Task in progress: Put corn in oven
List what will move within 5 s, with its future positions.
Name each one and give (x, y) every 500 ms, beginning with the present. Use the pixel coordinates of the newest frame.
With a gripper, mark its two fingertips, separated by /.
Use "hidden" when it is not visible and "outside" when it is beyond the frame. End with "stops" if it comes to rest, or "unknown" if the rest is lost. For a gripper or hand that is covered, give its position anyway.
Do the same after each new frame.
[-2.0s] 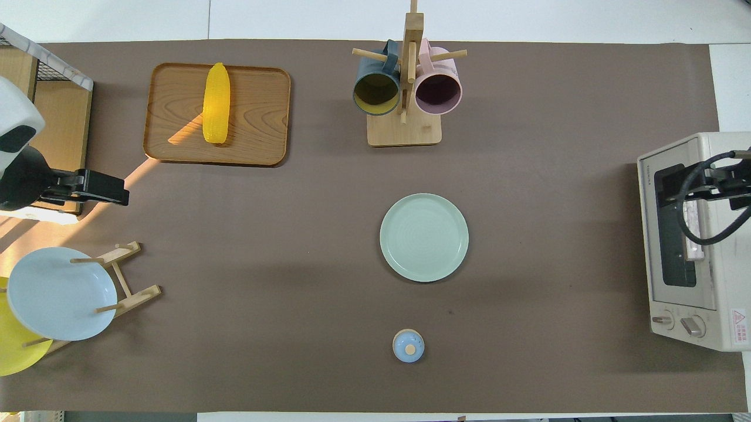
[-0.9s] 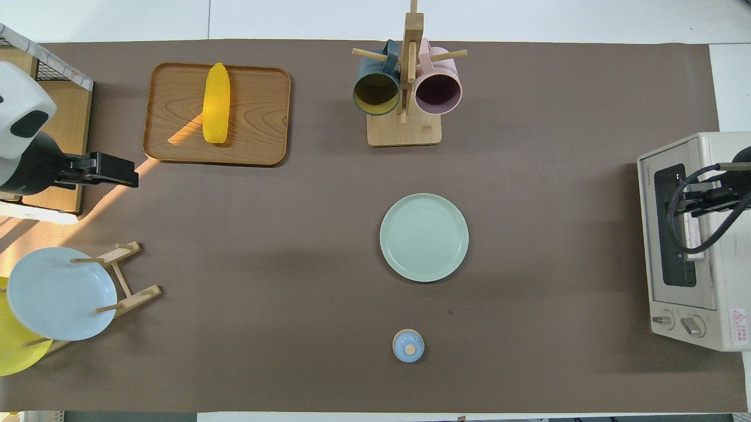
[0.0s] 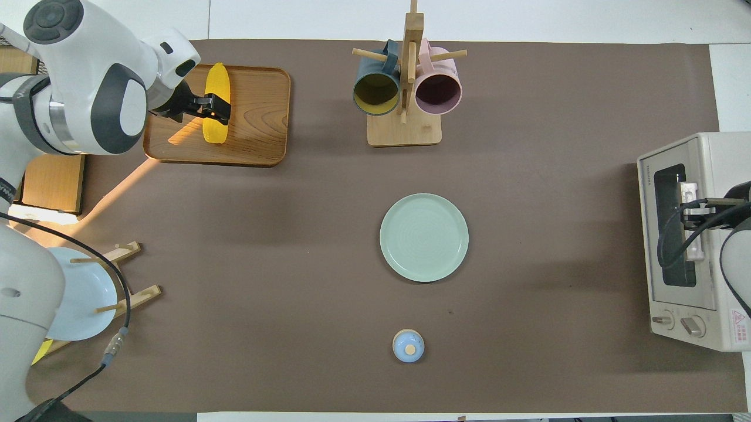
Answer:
yellow corn cob: (216, 103) (216, 103) (216, 103) (216, 103) (214, 102) (232, 97) (317, 158) (388, 226) (417, 239) (430, 241) (428, 237)
toaster oven door with glass window: (678, 223) (678, 223) (678, 223) (678, 223) (657, 224) (627, 226) (612, 229) stops
robot's left gripper: (221, 118)/(178, 116) (228, 112)/(189, 106) (234, 105)/(195, 98) (229, 106)/(193, 97) (227, 102)/(205, 97) (246, 96)/(220, 95) (332, 155)/(304, 156) (402, 221)/(375, 224) (444, 246)/(418, 250) (444, 233)/(419, 237) (437, 225)/(410, 228)
robot's right gripper: (690, 224)/(690, 224) (696, 225)/(695, 225) (694, 225)/(694, 225) (692, 224)/(691, 224) (641, 224)/(641, 224) (593, 225)/(593, 225) (568, 228)/(568, 228) (562, 228)/(562, 228) (565, 220)/(565, 220) (561, 208)/(558, 208) (547, 204)/(523, 203)

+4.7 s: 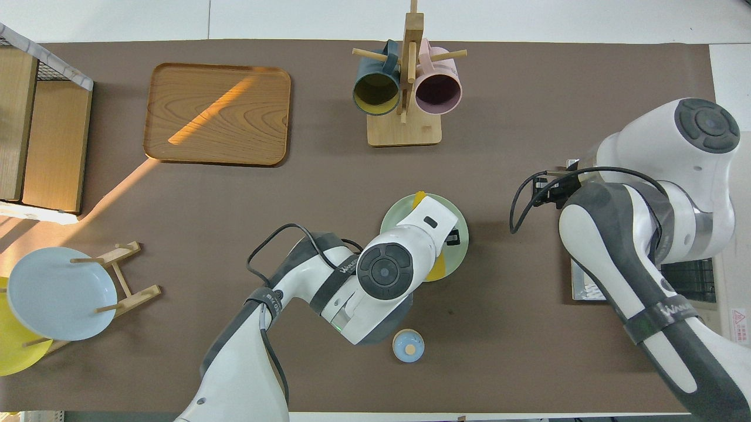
yellow corn cob: (428, 237) (428, 237) (427, 237) (426, 237) hidden (426, 237) (430, 236) (451, 233) hidden hidden hidden
pale green plate: (424, 237) (424, 237) (424, 237) (424, 237) (424, 237) (424, 237) (427, 236) (442, 234) hidden hidden hidden
robot's left gripper: (441, 230)/(416, 233) (440, 221)/(401, 226) (387, 183)/(342, 192) (255, 138)/(205, 144) (203, 160)/(146, 163) (192, 168)/(134, 170) (155, 180)/(94, 178) (160, 187)/(101, 185) stops
robot's right gripper: (557, 204)/(537, 202) (547, 202)/(521, 202) (545, 202)/(519, 201) (481, 216)/(455, 215) (399, 242)/(377, 240) (390, 248)/(372, 246) (386, 250)/(380, 249) (411, 233)/(410, 233) (500, 205)/(498, 206) (578, 210)/(576, 210) (633, 219)/(632, 219)

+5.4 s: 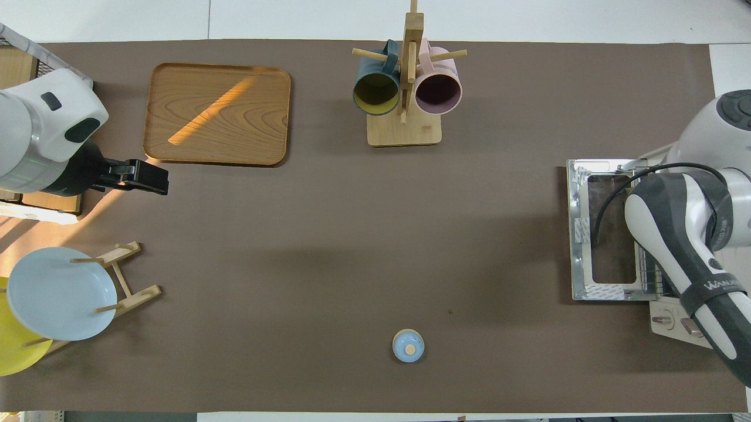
toaster oven door with glass window: (609, 230) (609, 230) (609, 230) (609, 230) (609, 230) (609, 230) (611, 229) (632, 227) (664, 224) (676, 223) (678, 223)
robot's right gripper: (648, 223)/(646, 223) (650, 220)/(636, 221) (605, 206)/(593, 206) (565, 221)/(564, 221) (562, 228)/(562, 228) (562, 231)/(562, 231) (570, 231)/(569, 231) (594, 229)/(593, 229) (696, 225)/(696, 226) (718, 228)/(716, 229) outside/(718, 215)

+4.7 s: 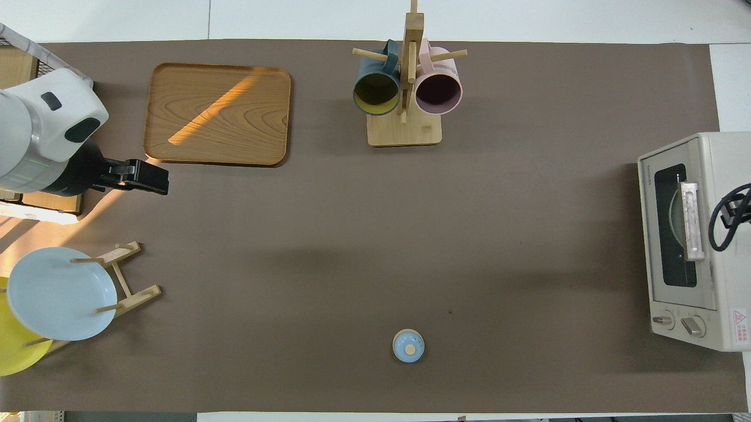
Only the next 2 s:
robot's right gripper: (749, 218)/(729, 222) outside/(711, 215) (738, 196)/(671, 206) (748, 194)/(680, 203) (734, 194)/(669, 202)

